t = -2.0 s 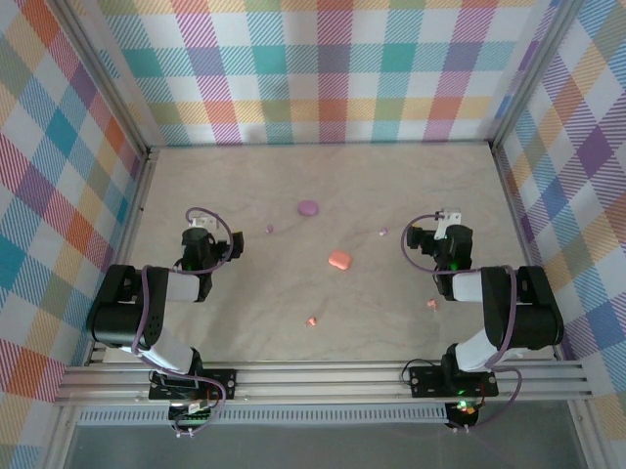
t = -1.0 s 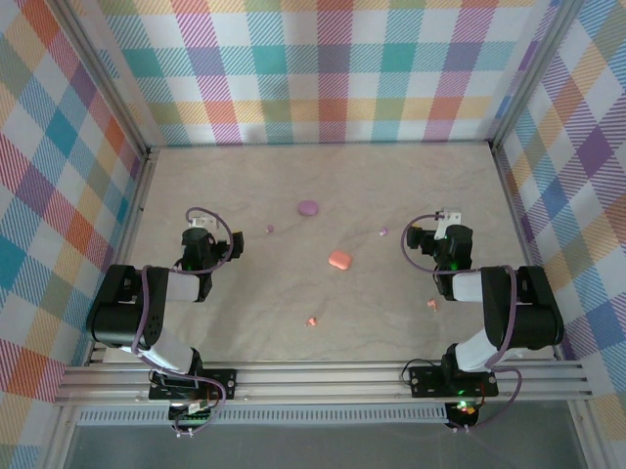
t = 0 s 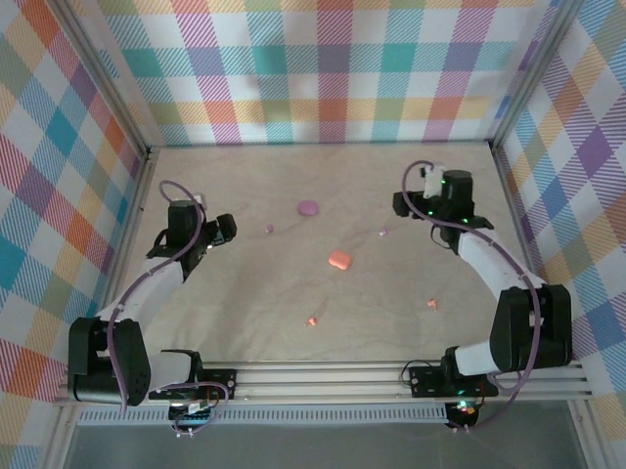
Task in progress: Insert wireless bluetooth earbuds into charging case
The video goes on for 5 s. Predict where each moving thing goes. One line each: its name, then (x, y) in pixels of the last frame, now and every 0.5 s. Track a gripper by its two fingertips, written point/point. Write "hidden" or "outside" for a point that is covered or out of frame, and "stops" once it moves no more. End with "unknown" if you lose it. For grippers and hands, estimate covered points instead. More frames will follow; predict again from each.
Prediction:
coral earbud charging case: (339, 260) (339, 260) (339, 260) hidden (335, 259) hidden hidden hidden (320, 210) (320, 206) (321, 201)
robot's left gripper: (200, 228)/(227, 222) (251, 256)/(273, 250) (276, 256)/(297, 251) (281, 257)/(301, 252) (290, 243)/(308, 242) (306, 236)/(318, 241) (318, 232)/(325, 238) (322, 235)/(323, 236) (318, 217)/(320, 219) (319, 201)/(321, 204) (319, 198)/(321, 201)
robot's right gripper: (398, 195)/(426, 191) (342, 251)/(358, 240) (338, 266)/(352, 254) (341, 266)/(351, 254) (337, 263)/(344, 253) (330, 247)/(337, 235) (327, 240)/(333, 227) (327, 240)/(333, 226) (333, 222)/(346, 206) (333, 211)/(336, 203) (333, 208)/(335, 200)

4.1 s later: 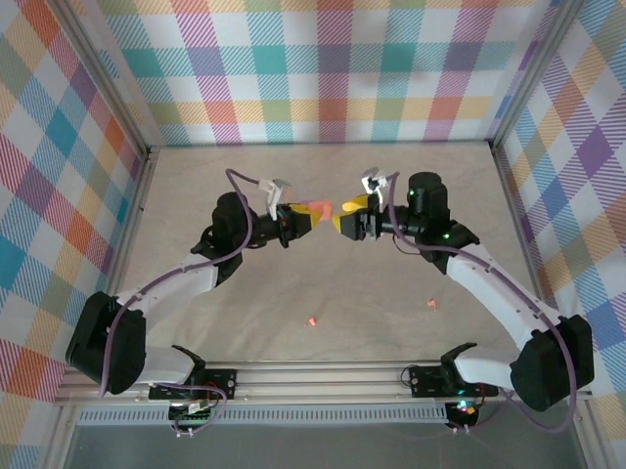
coral earbud charging case: (320, 210) (321, 205) (321, 200) (323, 199) (325, 201) (327, 205) (328, 209) (319, 220) (308, 232) (291, 243) (261, 246)
robot's left gripper: (317, 212)/(319, 214) (320, 201)/(321, 204) (319, 199)/(321, 202) (319, 203)/(321, 205) (321, 204)/(322, 207) (322, 204)/(323, 207) (328, 210)/(330, 213) (329, 218)/(330, 222) (321, 235)/(323, 238) (289, 243)/(292, 245) (257, 250)/(261, 252)
robot's right gripper: (333, 216)/(343, 204) (334, 209)/(335, 203) (332, 209)/(336, 200) (332, 208)/(339, 199) (332, 206)/(336, 198) (330, 209)/(330, 206) (332, 204)/(336, 194) (332, 199)/(340, 191) (337, 199)/(348, 193) (349, 258)/(360, 256) (319, 326)/(328, 317)

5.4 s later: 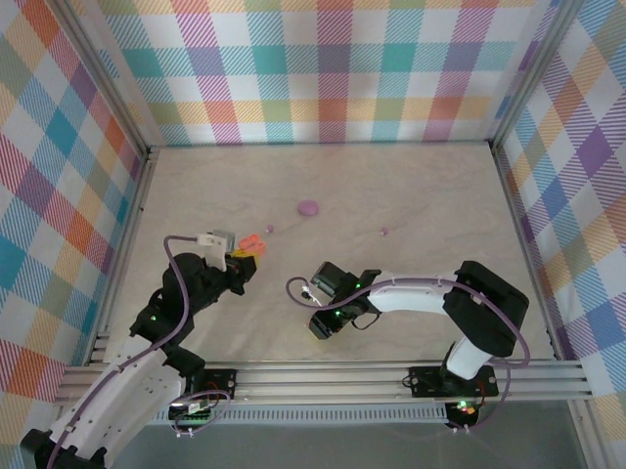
coral earbud charging case: (251, 247) (253, 248) (253, 249) (253, 250) (252, 250) (251, 248) (266, 246) (289, 252) (299, 251) (305, 250) hidden
robot's left gripper: (250, 252)/(253, 253) (252, 254)/(255, 255) (250, 254)/(254, 255) (251, 255)/(255, 256) (251, 255)/(255, 256) (251, 253)/(255, 255) (264, 251)/(268, 253) (287, 255)/(289, 259) (311, 252)/(312, 256) (319, 252)/(320, 256) (320, 251)/(321, 255)
robot's right gripper: (314, 328)/(324, 319) (312, 323)/(321, 314) (306, 317)/(313, 309) (308, 318)/(314, 312) (309, 320)/(314, 315) (312, 317)/(315, 314) (318, 293)/(321, 290) (327, 254)/(329, 249) (325, 239)/(326, 232) (321, 242)/(321, 236) (318, 242)/(318, 236)

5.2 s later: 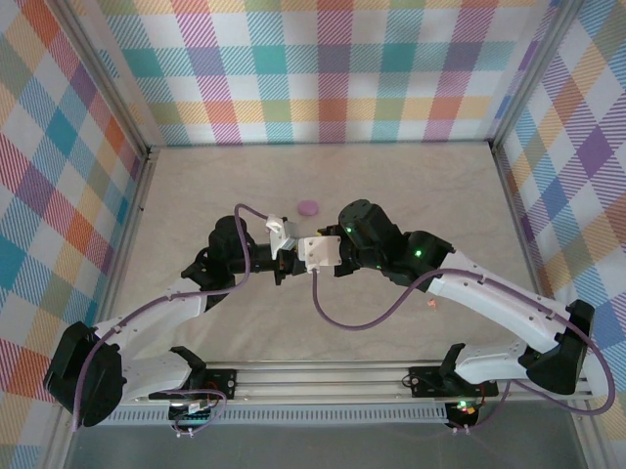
robot's left gripper: (320, 250)/(321, 255) (320, 249)/(321, 254) (321, 250)/(321, 254) (318, 245)/(320, 250) (314, 242)/(316, 246) (314, 242)/(316, 246) (312, 237)/(314, 241) (313, 238)/(315, 242) (317, 240)/(319, 244) stops
robot's right gripper: (316, 242)/(316, 236) (315, 245)/(315, 237) (314, 248)/(314, 236) (313, 246)/(314, 232) (323, 222)/(327, 211) (311, 229)/(312, 227) (334, 221)/(341, 216) (421, 240)/(435, 245) (427, 290)/(441, 300) (421, 290)/(435, 300) (417, 279)/(428, 289)

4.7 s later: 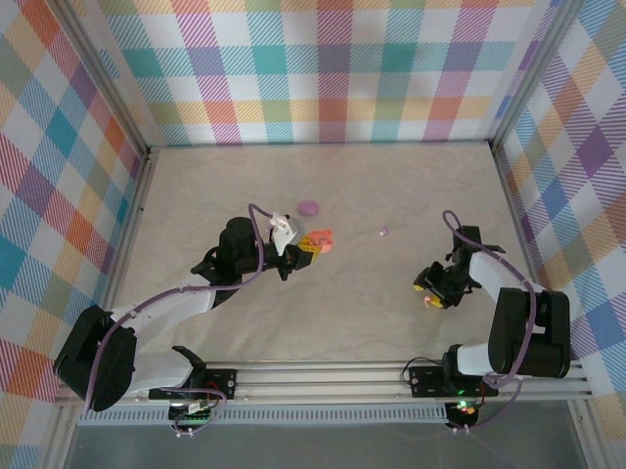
coral earbud: (428, 301) (425, 296) (425, 297) (430, 315) (434, 332) (435, 339) (435, 339) (435, 339) (435, 339) hidden hidden
robot's right gripper: (419, 287)/(432, 298) (413, 278)/(423, 287) (420, 284)/(427, 290) (419, 278)/(426, 284) (429, 302)/(444, 312) (432, 332)/(444, 340) (432, 328)/(443, 336) (426, 321)/(439, 331) (433, 322)/(445, 339) (425, 319)/(433, 337) (433, 323)/(438, 341)

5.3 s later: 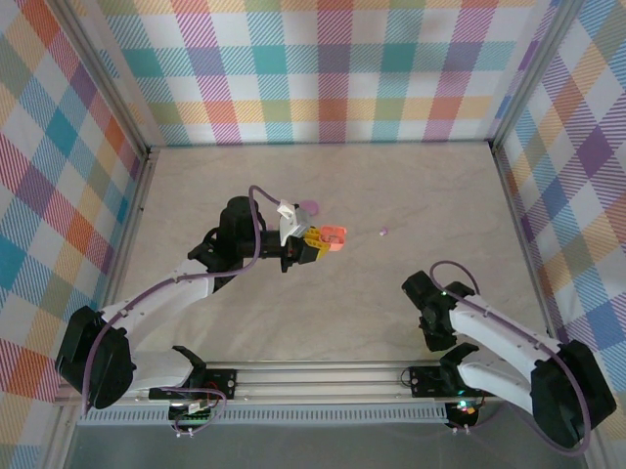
coral earbud charging case: (331, 238) (331, 239) (331, 239) (321, 245) (316, 249) stops
coral earbud: (326, 233) (326, 233) (326, 234) (316, 238) (311, 242) stops
robot's left gripper: (328, 241)/(328, 245) (327, 241)/(328, 246) (327, 243)/(328, 247) (319, 247)/(320, 251) (307, 249)/(309, 253) (313, 252)/(314, 256) stops
robot's right gripper: (433, 328)/(437, 339) (431, 326)/(433, 329) (382, 269)/(385, 272) (353, 248)/(362, 258) (345, 229)/(356, 237) (354, 235)/(364, 234) (355, 249)/(364, 245) (357, 255)/(366, 250) stops

